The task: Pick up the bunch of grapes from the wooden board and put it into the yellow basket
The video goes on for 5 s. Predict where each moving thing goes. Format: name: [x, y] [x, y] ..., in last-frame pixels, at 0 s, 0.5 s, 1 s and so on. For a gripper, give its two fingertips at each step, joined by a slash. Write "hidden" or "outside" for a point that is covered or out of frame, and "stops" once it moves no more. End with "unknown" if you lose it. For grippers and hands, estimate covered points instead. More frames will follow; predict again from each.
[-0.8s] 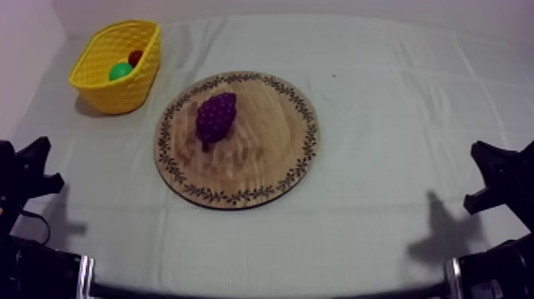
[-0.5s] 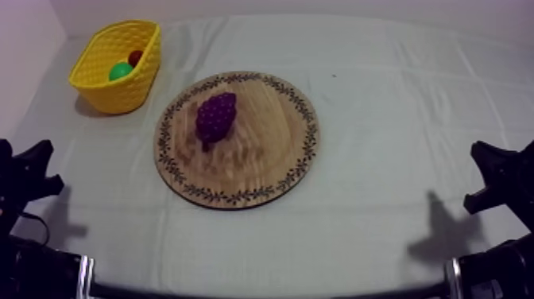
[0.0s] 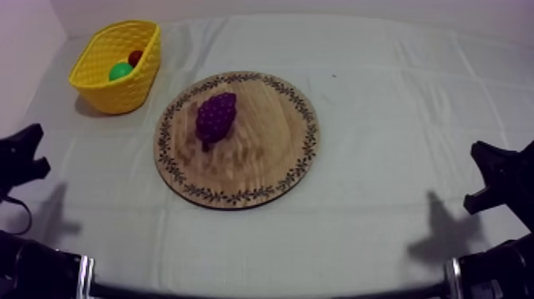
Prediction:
purple bunch of grapes: [216, 119] [216, 119] [216, 119] [216, 119] [216, 119] [214, 119] [210, 119] [199, 115] [125, 91] [107, 55] [107, 37]
robot's left gripper: [42, 131]/[43, 131] [38, 29]/[38, 29] [132, 12]/[132, 12] [196, 40]/[201, 41] [184, 77]/[234, 93] [191, 98]/[236, 111] [195, 113]/[234, 127] [189, 105]/[218, 116] [119, 89]/[147, 101] [83, 44]/[110, 50] [103, 33]/[130, 35]

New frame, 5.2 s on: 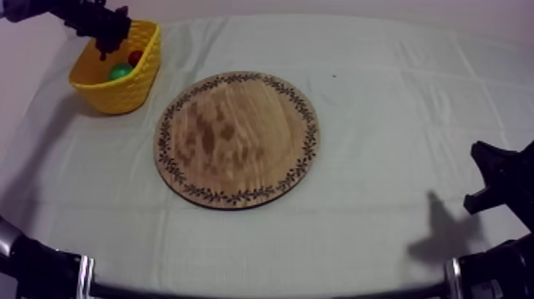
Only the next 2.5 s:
purple bunch of grapes: [113, 34] [115, 62] [117, 63] stops
green ball: [121, 73] [113, 83] stops
robot's left gripper: [106, 34]/[132, 37] [92, 26]/[122, 26] [46, 1]/outside [29, 52]/[29, 52] [46, 145]/[46, 145] [42, 143]/[42, 143]

